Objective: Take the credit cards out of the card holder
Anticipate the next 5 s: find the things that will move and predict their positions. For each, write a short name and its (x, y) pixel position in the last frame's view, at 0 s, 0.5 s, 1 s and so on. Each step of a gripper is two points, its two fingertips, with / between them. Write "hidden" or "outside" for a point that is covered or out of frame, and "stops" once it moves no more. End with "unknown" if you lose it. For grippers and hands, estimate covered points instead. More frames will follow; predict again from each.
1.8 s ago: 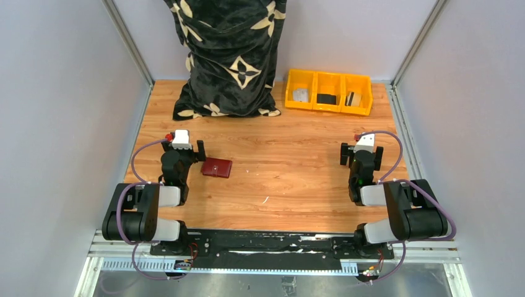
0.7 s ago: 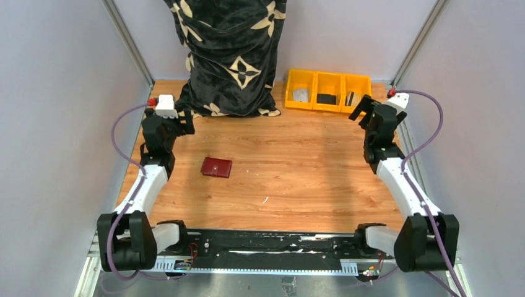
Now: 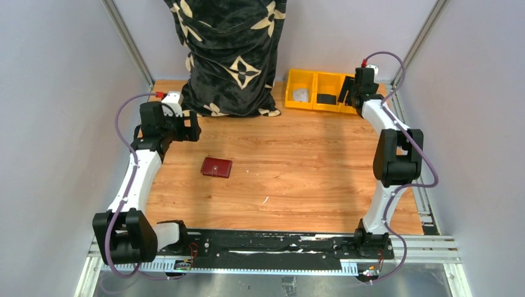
yellow three-compartment bin: (328, 92) (328, 92) (330, 100) (326, 121) (313, 138) (302, 142) (295, 137) stops
robot's left gripper: (177, 127)/(200, 129) (186, 138)/(205, 145) (186, 142)/(205, 151) (183, 143)/(203, 154) (180, 144)/(200, 156) (180, 146)/(199, 159) (182, 150)/(201, 164) (173, 147)/(194, 155) (173, 147)/(194, 155) (172, 145)/(194, 153) (172, 141)/(194, 150)
robot's right gripper: (344, 97)/(362, 102) (340, 95)/(351, 98) (342, 106)/(346, 107) (342, 132)/(347, 133) (332, 155)/(338, 156) (313, 152)/(319, 152) (296, 139)/(315, 140) (225, 154)/(239, 141) (214, 171)/(224, 157) (214, 178)/(222, 161) (220, 181)/(227, 168)

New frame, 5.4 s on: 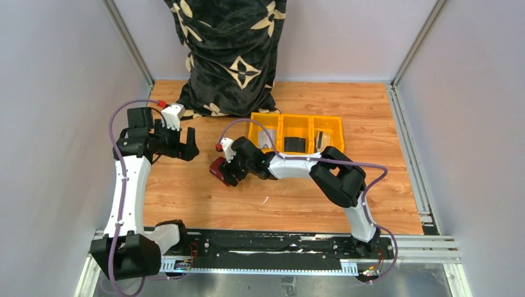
red card holder: (222, 171) (217, 160) (210, 148) (211, 148) (218, 171) (223, 187) (224, 188) (223, 187) (221, 187) (221, 170) (221, 140)
robot's left gripper: (177, 145)/(198, 151) (190, 152)/(207, 155) (197, 140)/(207, 142) (200, 138)/(204, 139) (205, 143)/(207, 144) (204, 141)/(206, 142) (184, 138)/(203, 145) (181, 138)/(201, 145) (181, 140)/(201, 149) (193, 152)/(209, 158) (200, 140)/(214, 143)
robot's right gripper: (224, 180)/(232, 169) (212, 164)/(222, 151) (208, 161)/(218, 147) (205, 165)/(218, 145) (226, 153)/(229, 134) (221, 168)/(222, 153) (229, 189)/(234, 171) (232, 186)/(237, 176) (231, 182)/(231, 182) (229, 168)/(229, 168) (228, 145)/(228, 145)

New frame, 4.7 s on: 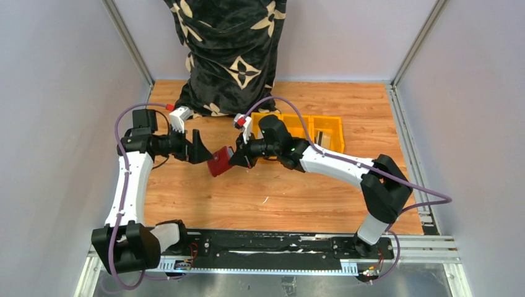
red card holder: (221, 161) (221, 126) (223, 117) (224, 111) (219, 111) (213, 110) (212, 114) (216, 127) (216, 135) (217, 138) (223, 146)
robot's left gripper: (197, 150)/(212, 155) (199, 133)/(213, 138) (201, 120)/(210, 124) (203, 118)/(208, 118) (206, 119)/(206, 113) (205, 115)/(205, 112) (205, 115)/(206, 115) (207, 128)/(209, 129) (207, 135)/(210, 137) (185, 128)/(207, 135) (187, 137)/(207, 153)
robot's right gripper: (229, 162)/(229, 162) (230, 131)/(230, 131) (235, 123)/(235, 123) (237, 117)/(237, 117) (232, 115)/(232, 115) (227, 117)/(227, 117) (233, 127)/(235, 117) (228, 132)/(232, 121) (226, 135)/(226, 135) (227, 139)/(227, 138) (233, 146)/(233, 144)

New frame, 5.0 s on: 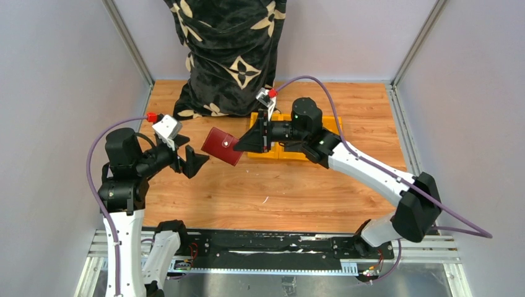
red card holder: (223, 146) (222, 161) (221, 160) (213, 152) (209, 148) (208, 147) (207, 147) (209, 151) (212, 158) stops
robot's left gripper: (189, 139)/(209, 155) (206, 145)/(218, 163) (212, 154)/(215, 160) (201, 147)/(205, 151) (198, 145)/(203, 150) (200, 145)/(204, 149) (198, 143)/(203, 147) (199, 148)/(204, 152) (206, 155)/(209, 160) (209, 159)/(212, 165) (208, 158)/(211, 164)
robot's right gripper: (234, 147)/(234, 145) (232, 160)/(232, 158) (231, 162)/(231, 158) (215, 155)/(226, 143) (207, 152)/(219, 146) (206, 151)/(219, 144) (204, 147)/(209, 145) (210, 148)/(212, 147) (226, 146)/(239, 133) (229, 181)/(232, 158) (222, 167)/(228, 147)

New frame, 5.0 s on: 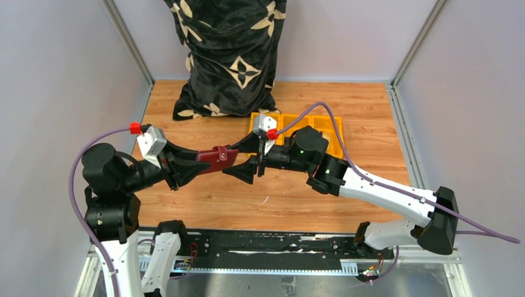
red card holder: (216, 160) (218, 163) (220, 168) (222, 173) (222, 176) (222, 177) (223, 179) (229, 182) (227, 183) (223, 188) (230, 191)
robot's left gripper: (208, 157)/(211, 163) (209, 161)/(212, 167) (211, 166)/(213, 173) (211, 167)/(213, 173) (211, 173)/(213, 179) (211, 173)/(213, 180) (212, 174)/(213, 181) (210, 164)/(217, 191) (202, 158)/(216, 182) (203, 158)/(217, 185) (212, 172)/(216, 190)
robot's right gripper: (222, 169)/(227, 149) (225, 167)/(231, 144) (218, 165)/(218, 148) (220, 160)/(219, 156) (219, 142)/(219, 142) (220, 142)/(220, 142) (221, 149)/(220, 146) (220, 151)/(220, 151) (217, 155)/(216, 155) (215, 159)/(214, 159) (209, 167)/(209, 167)

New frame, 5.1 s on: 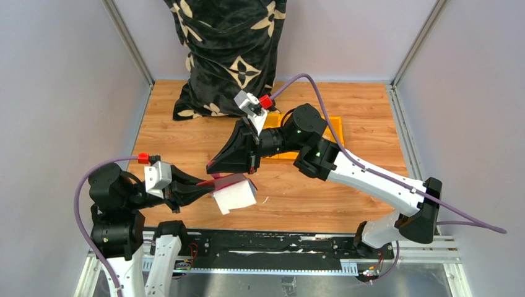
red card holder: (231, 192) (222, 194) (216, 196) (213, 185) (212, 178) (211, 176) (210, 175) (214, 178) (220, 178) stops
robot's left gripper: (215, 184)/(215, 186) (215, 187)/(215, 187) (211, 186)/(211, 186) (211, 170)/(211, 170) (210, 170)/(210, 170) (210, 170)/(210, 170) (210, 172)/(210, 172) (211, 173)/(211, 173) (207, 152)/(212, 173) (199, 143)/(209, 168) (205, 163)/(213, 182)
robot's right gripper: (206, 169)/(206, 169) (207, 175)/(204, 164) (253, 191)/(247, 164) (241, 200)/(236, 175) (233, 188)/(231, 163) (228, 180)/(229, 155) (218, 173)/(218, 145) (215, 172)/(212, 160) (220, 170)/(220, 170) (225, 169)/(225, 169) (224, 167)/(224, 167)

